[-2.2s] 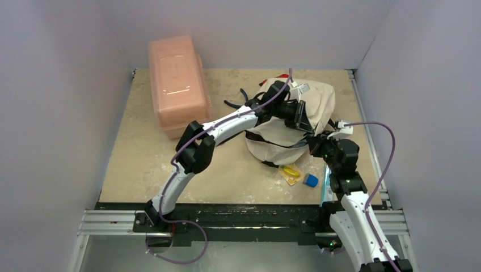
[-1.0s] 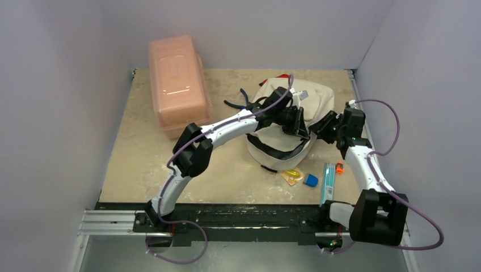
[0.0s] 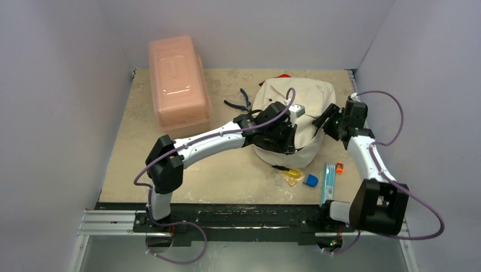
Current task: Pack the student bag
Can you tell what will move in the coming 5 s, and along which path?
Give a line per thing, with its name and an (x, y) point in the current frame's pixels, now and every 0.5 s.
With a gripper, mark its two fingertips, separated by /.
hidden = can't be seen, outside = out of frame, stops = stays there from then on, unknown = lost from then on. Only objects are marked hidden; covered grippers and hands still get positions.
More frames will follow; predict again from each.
robot's left gripper: (295, 151)/(295, 151) (297, 154)/(297, 154) (260, 144)/(260, 144) (272, 147)/(272, 147) (266, 144)/(266, 144) (264, 144)/(264, 144) (253, 133)/(253, 133) (260, 122)/(260, 122) (260, 134)/(260, 134) (257, 113)/(257, 113) (250, 121)/(260, 121)
robot's right gripper: (315, 122)/(325, 130) (308, 145)/(308, 146) (324, 143)/(325, 145) (297, 136)/(313, 139) (279, 141)/(293, 129) (269, 154)/(273, 148) (277, 147)/(277, 147) (277, 159)/(283, 149) (265, 150)/(268, 144) (267, 152)/(267, 152) (266, 156)/(266, 156)

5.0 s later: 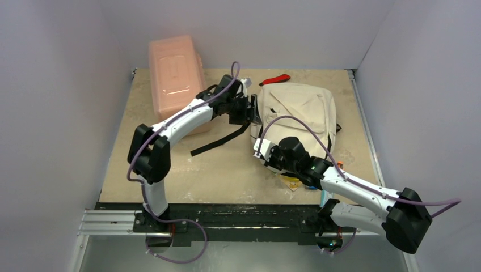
cream backpack: (294, 128) (294, 128) (293, 130) (290, 137) stops
yellow stationery packet: (290, 180) (290, 180) (288, 182) (282, 190) stops
robot's left gripper: (248, 124)/(261, 123) (250, 145)/(257, 137) (255, 138)/(255, 138) (259, 121)/(259, 121) (247, 116)/(259, 112) (263, 112)/(273, 111) (260, 130)/(264, 129) (259, 139)/(264, 137) (257, 137)/(266, 135) (269, 126)/(277, 125) (276, 130)/(283, 129)
robot's right gripper: (266, 156)/(266, 156) (265, 157)/(265, 157) (265, 157)/(265, 157) (257, 166)/(257, 166) (265, 149)/(281, 135) (276, 123)/(289, 123) (274, 128)/(275, 127) (267, 124)/(276, 122) (267, 125)/(280, 124) (280, 134)/(287, 136) (286, 131)/(298, 138)

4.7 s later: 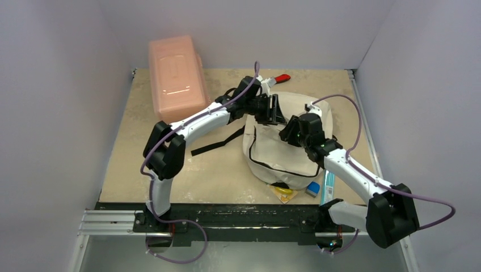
cream backpack: (288, 139) (288, 139) (286, 139) (282, 132) (284, 126) stops
yellow stationery packet: (282, 190) (282, 190) (282, 190) (281, 189) (280, 188) (280, 188) (278, 189) (276, 189) (272, 187) (260, 166) (258, 128)
robot's left gripper: (279, 124)/(286, 124) (276, 129)/(283, 129) (269, 128)/(277, 128) (259, 128)/(268, 129) (248, 133)/(257, 133) (243, 125)/(252, 127) (212, 116)/(225, 118) (214, 119)/(226, 121) (219, 123)/(230, 124) (215, 135)/(226, 132) (233, 123)/(241, 121)
robot's right gripper: (280, 133)/(286, 136) (293, 132)/(304, 142) (290, 122)/(290, 123) (283, 104)/(283, 104) (280, 95)/(289, 100) (265, 145)/(287, 142) (269, 192)/(290, 184) (272, 189)/(284, 185) (268, 186)/(268, 186) (246, 163)/(246, 163) (255, 125)/(255, 125)

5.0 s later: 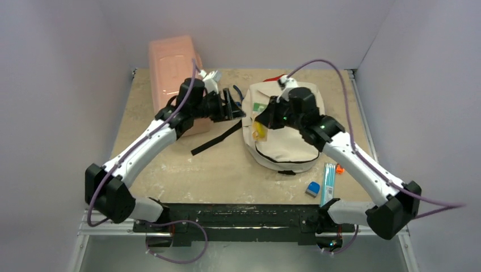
yellow stationery packet: (259, 123) (291, 126) (309, 127) (308, 129) (307, 131) (306, 136) (307, 137) (302, 138) (286, 128) (279, 121) (281, 114)
robot's left gripper: (236, 117)/(245, 115) (288, 106)/(298, 115) (282, 105)/(293, 113) (286, 105)/(286, 105) (287, 94)/(289, 95) (286, 102)/(302, 114) (286, 104)/(300, 119) (294, 107)/(294, 107) (287, 105)/(287, 105) stops
robot's right gripper: (259, 119)/(259, 119) (314, 124)/(314, 124) (312, 122)/(312, 122) (305, 121)/(305, 121) (309, 126)/(309, 127) (308, 130)/(309, 131) (309, 131)/(309, 131) (306, 133)/(307, 133) (286, 124)/(287, 124) (285, 112)/(285, 112) (289, 104)/(289, 104)

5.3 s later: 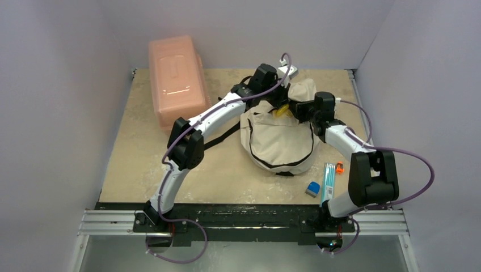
teal pencil pack: (328, 184) (328, 184) (328, 184) (328, 184) (328, 184) (328, 184) (325, 184) (321, 183) (319, 180) (325, 169) (331, 156)
blue eraser: (313, 189) (313, 189) (313, 189) (313, 189) (313, 189) (313, 189) (310, 189) (306, 188) (301, 187) stops
robot's left gripper: (290, 103)/(290, 103) (287, 99)/(287, 99) (286, 103)/(286, 103) (282, 101)/(282, 101) (272, 102)/(280, 108) (273, 104)/(280, 109) (275, 106)/(283, 112) (277, 107)/(284, 113) (277, 107)/(284, 113) (276, 105)/(284, 112) (272, 99)/(281, 108)
robot's right gripper: (291, 104)/(291, 104) (290, 94)/(295, 111) (289, 113)/(290, 114) (277, 98)/(277, 98) (278, 102)/(282, 108) (301, 117)/(318, 129) (325, 160)/(336, 179) (314, 165)/(329, 178) (320, 167)/(327, 174) (336, 153)/(341, 159) (341, 132)/(341, 132)

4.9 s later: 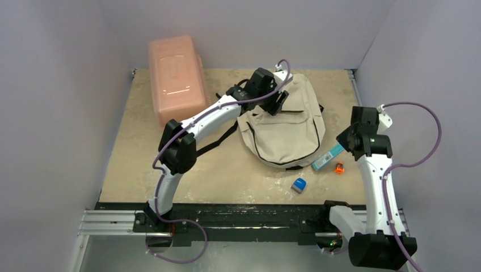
teal pencil pack: (330, 156) (333, 156) (333, 156) (331, 156) (335, 159) (319, 134) (307, 128) (302, 120) (294, 116) (289, 113) hidden
robot's left gripper: (273, 102)/(282, 109) (280, 103)/(287, 115) (280, 103)/(287, 115) (280, 103)/(287, 115) (276, 100)/(284, 113) (276, 100)/(282, 110) (276, 107)/(282, 119) (281, 107)/(281, 107) stops
robot's right gripper: (343, 140)/(343, 141) (344, 127)/(353, 140) (332, 148)/(347, 162) (333, 149)/(339, 156) (341, 153)/(346, 159) (326, 127)/(329, 134) (312, 123)/(313, 130) (310, 120)/(310, 127) (302, 114)/(302, 120) (286, 105)/(285, 112) (277, 101)/(287, 118)

